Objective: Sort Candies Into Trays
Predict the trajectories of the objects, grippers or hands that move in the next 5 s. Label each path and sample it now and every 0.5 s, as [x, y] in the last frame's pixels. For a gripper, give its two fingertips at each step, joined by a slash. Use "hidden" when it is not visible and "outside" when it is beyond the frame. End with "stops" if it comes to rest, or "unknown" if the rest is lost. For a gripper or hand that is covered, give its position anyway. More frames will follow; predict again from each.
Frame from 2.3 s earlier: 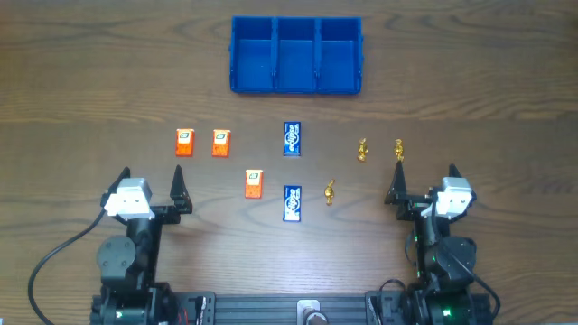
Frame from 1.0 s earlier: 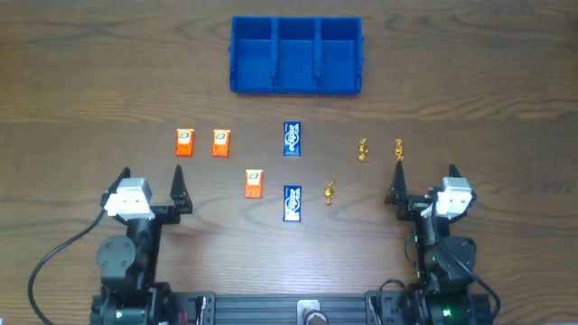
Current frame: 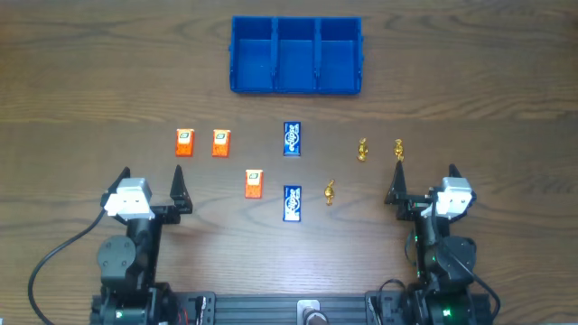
orange Tic Tac box: [184, 143] [184, 143] [184, 143] hidden hidden hidden hidden [250, 9] [252, 33] [253, 59] [254, 70]
left gripper: [127, 167]/[179, 164] [126, 164]/[179, 161] [122, 146]/[177, 143] [151, 140]/[197, 140] [164, 144]/[205, 144] [173, 144]/[197, 144] [168, 106]/[188, 106] [225, 32]/[246, 34] [241, 35]/[262, 36] [238, 50]/[263, 52] [223, 89]/[255, 92]

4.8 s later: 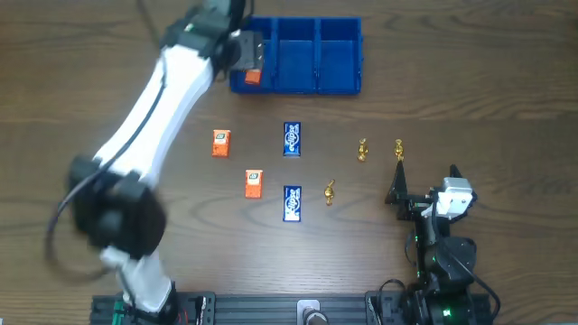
orange Tic Tac box: [221, 143] hidden hidden hidden hidden hidden hidden [257, 75] stops
left gripper: [231, 52]/[263, 55] [210, 144]/[244, 146] [211, 144]/[237, 146] [210, 144]/[231, 145] [221, 45]/[245, 47] [244, 51]/[265, 52] [240, 55]/[264, 55] [236, 95]/[268, 97] [236, 162]/[270, 164] [241, 183]/[267, 184] [245, 168]/[267, 168]

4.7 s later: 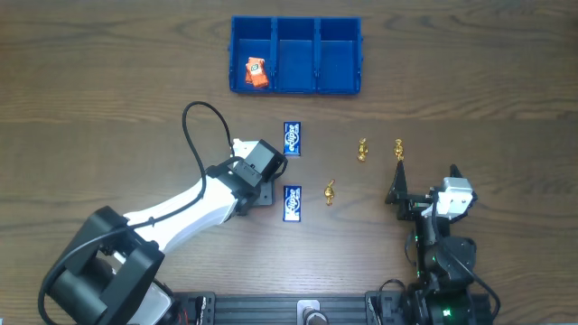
left gripper: [243, 185]/[265, 185] [246, 157]/[268, 157] [247, 110]/[269, 110] [247, 49]/[268, 49] [244, 50]/[267, 49] [230, 35]/[262, 34] [167, 59]/[215, 58] [104, 143]/[165, 140] [124, 157]/[179, 157] [136, 166]/[187, 167] [136, 166]/[187, 167]

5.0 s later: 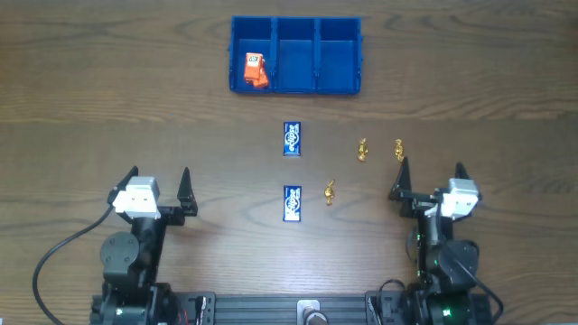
right gripper: [406, 156]/[459, 162] [375, 147]/[422, 143] [312, 173]/[356, 167] [270, 196]/[310, 191] [274, 198]/[305, 197] [281, 198]/[302, 198] [282, 143]/[303, 143] [282, 74]/[304, 74] [286, 58]/[307, 58] [285, 67]/[307, 67] [282, 83]/[306, 82]

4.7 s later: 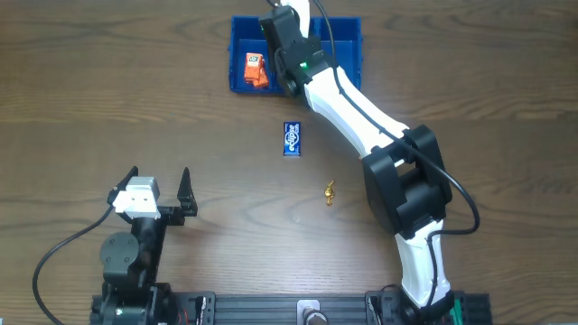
blue Eclipse mint tin: [292, 139] hidden hidden hidden hidden hidden hidden hidden hidden [291, 70] [291, 70]
right gripper: [284, 69]/[306, 68] [280, 93]/[306, 92] [277, 117]/[306, 117] [275, 137]/[306, 137] [279, 139]/[303, 139] [281, 101]/[301, 101] [282, 43]/[303, 43] [282, 46]/[304, 46] [278, 49]/[305, 48] [288, 91]/[318, 91] [313, 171]/[342, 171]

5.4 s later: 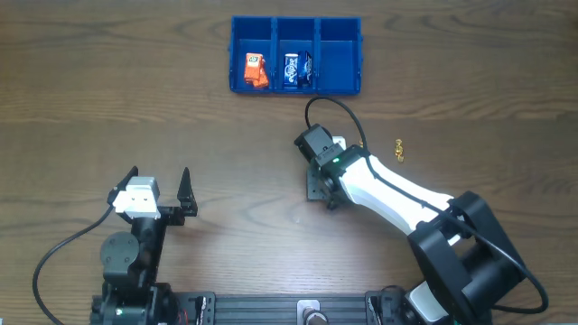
right gripper: [313, 184]/[341, 184] [319, 190]/[337, 190] [330, 129]/[345, 129] [342, 69]/[353, 69] [337, 50]/[346, 50] [330, 55]/[347, 55] [341, 100]/[364, 100] [350, 138]/[372, 138] [353, 147]/[370, 147] [358, 148]/[367, 148] [355, 146]/[364, 146]

